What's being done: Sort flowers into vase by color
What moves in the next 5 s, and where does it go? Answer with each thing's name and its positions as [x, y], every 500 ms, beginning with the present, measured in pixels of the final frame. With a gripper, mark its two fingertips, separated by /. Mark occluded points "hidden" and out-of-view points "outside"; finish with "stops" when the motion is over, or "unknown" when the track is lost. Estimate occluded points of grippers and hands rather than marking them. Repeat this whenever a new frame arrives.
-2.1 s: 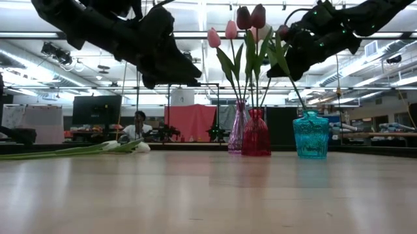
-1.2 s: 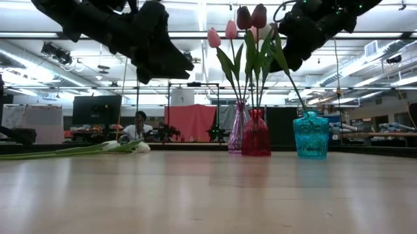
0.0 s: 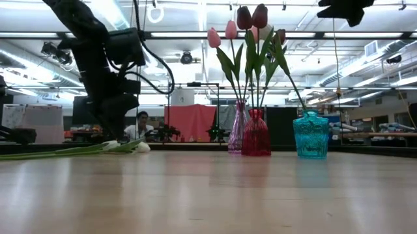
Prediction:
white tulip with green stem: [79, 151] [79, 151] [81, 151] [87, 150] [88, 150] [107, 142] [169, 68] [227, 26] [267, 21] [282, 19] [295, 23]
robot's left gripper: [114, 137]/[121, 140] [111, 142]/[115, 143] [110, 154]/[113, 156] [122, 145]/[122, 145] [111, 146]/[116, 149] [119, 152]/[119, 152] [181, 73]/[181, 72] outside outside outside [279, 11]/outside
robot's right gripper: [317, 6]/[316, 16] [318, 3]/[314, 15] outside/[313, 5] outside/[314, 4] outside/[311, 8] outside/[308, 12] outside outside/[298, 10] [283, 15]/[274, 29] [274, 14]/[270, 21] [289, 34]/[289, 34]

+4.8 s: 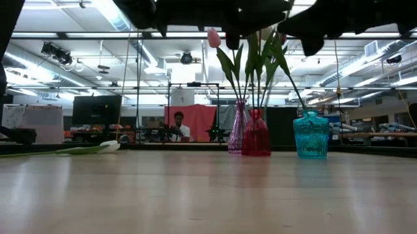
white tulip with green stem: [287, 19] [311, 29] [315, 34] [313, 72] [306, 83] stops
white tulip with green stem: [59, 151] [59, 151] [59, 151] [59, 151] [59, 151] [59, 151] [66, 146] [104, 119] [142, 92] [203, 68] [263, 44]
teal glass vase: [311, 135] [311, 135] [311, 135] [312, 135] [322, 135] stops
white tulip with green stem: [292, 83] [292, 83] [292, 83] [293, 83] [302, 81] stops
robot's left gripper: [287, 12]/[290, 3] [277, 23]/[278, 12] [260, 37]/[259, 27] [208, 109]/[210, 105] [125, 138]/[129, 141] [62, 134]/[62, 141] [54, 139]/[55, 142] [51, 156]/[53, 158] [153, 88]/[153, 88] [216, 6]/[216, 6] outside
robot's right gripper: [277, 27]/[276, 28] [306, 41]/[306, 41] [310, 31]/[310, 31] [309, 67]/[309, 67] [316, 71]/[316, 74] [326, 44]/[326, 49] [323, 40]/[323, 45] [323, 35]/[322, 41] [338, 14]/[332, 25] outside/[307, 3] [310, 12]/[307, 22]

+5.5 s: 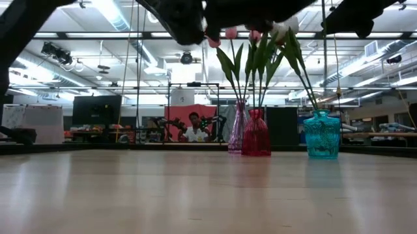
white tulip with green stem: [324, 19] [319, 31] [321, 32] [335, 41] [334, 44] [328, 46] [322, 48] [321, 58] [321, 71] [321, 79] [321, 79]
robot's left gripper: outside [321, 8]/[321, 8] [323, 9]/[323, 9] [336, 16]/[336, 16] [331, 27]/[331, 27] [316, 13]/[316, 13] [319, 18]/[319, 18] [319, 72]/[319, 72] [324, 61]/[343, 56] [348, 32]/[374, 21] outside
robot's right gripper: [321, 26]/[321, 33] [324, 28]/[324, 34] [320, 21]/[321, 28] [320, 14]/[320, 21] [321, 13]/[321, 20] [321, 13]/[320, 20] [321, 13]/[321, 20] [322, 12]/[321, 19] outside/[332, 5] [354, 5]/[350, 16] [350, 3]/[345, 15]

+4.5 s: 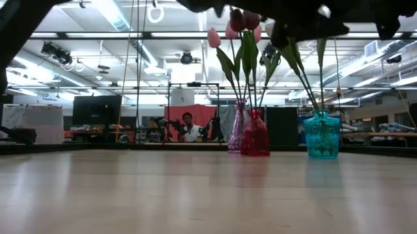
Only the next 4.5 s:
robot's left gripper: [348, 32]/[374, 21] outside [176, 13]/outside [123, 36]/[108, 22] [73, 20]/outside [55, 31]/[16, 8] stops
robot's right gripper: [354, 5]/[350, 16] [350, 3]/[345, 15] [336, 19]/[330, 29] [329, 43]/[325, 55] stops

